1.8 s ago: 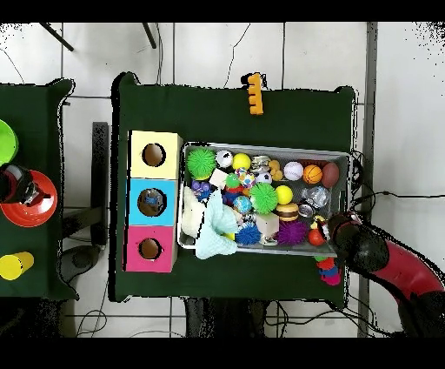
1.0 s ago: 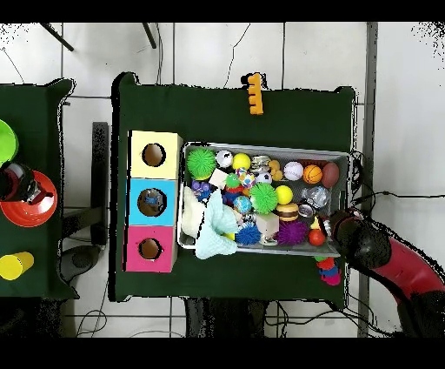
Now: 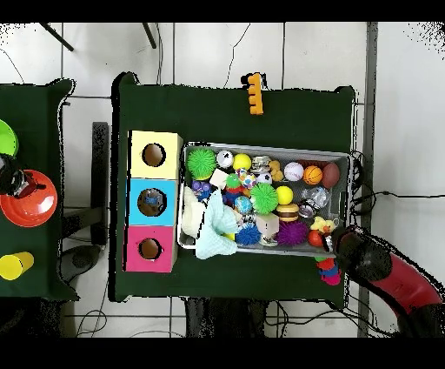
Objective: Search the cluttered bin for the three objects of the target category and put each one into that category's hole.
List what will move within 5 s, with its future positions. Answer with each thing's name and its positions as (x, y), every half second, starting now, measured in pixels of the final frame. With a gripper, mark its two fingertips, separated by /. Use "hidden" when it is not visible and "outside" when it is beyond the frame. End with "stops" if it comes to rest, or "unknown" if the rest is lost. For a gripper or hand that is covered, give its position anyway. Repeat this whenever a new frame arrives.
gripper: (326, 232)/(338, 228) (324, 233)/(336, 229) (316, 227)/(328, 223) (308, 219)/(320, 215) (307, 206)/(318, 201) (305, 190)/(317, 185) (304, 182)/(316, 177) (305, 186)/(317, 182) (302, 187)/(314, 183) (301, 190)/(313, 186) (306, 191)/(318, 188)

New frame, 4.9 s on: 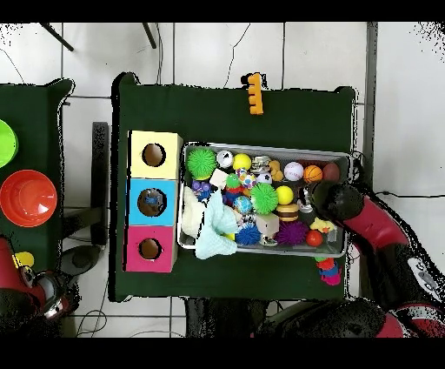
crushed silver can: (305, 205) (306, 207) (308, 209) (310, 212) (310, 212) (310, 212) (310, 212) (307, 215) stops
gripper: (305, 190)/(317, 187) (307, 191)/(319, 188) (319, 196)/(331, 193) (328, 201)/(341, 199) (328, 201)/(340, 199) (328, 200)/(340, 199) (321, 199)/(334, 198) (309, 207)/(321, 206) (307, 208)/(320, 208) (307, 208)/(320, 207) (313, 207)/(314, 207)

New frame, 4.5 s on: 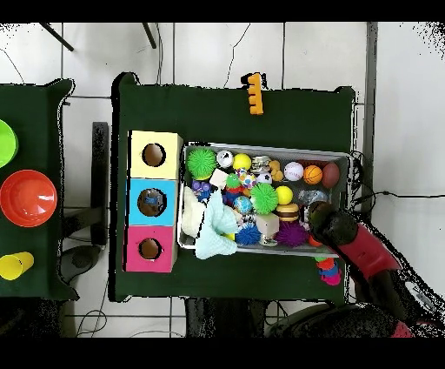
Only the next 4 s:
gripper: (307, 208)/(320, 207) (313, 207)/(314, 207) (313, 207)/(313, 207) (312, 206)/(312, 206) (307, 203)/(308, 203) (301, 202)/(313, 202) (303, 204)/(315, 203) (309, 205)/(321, 205) (317, 205)/(331, 205)

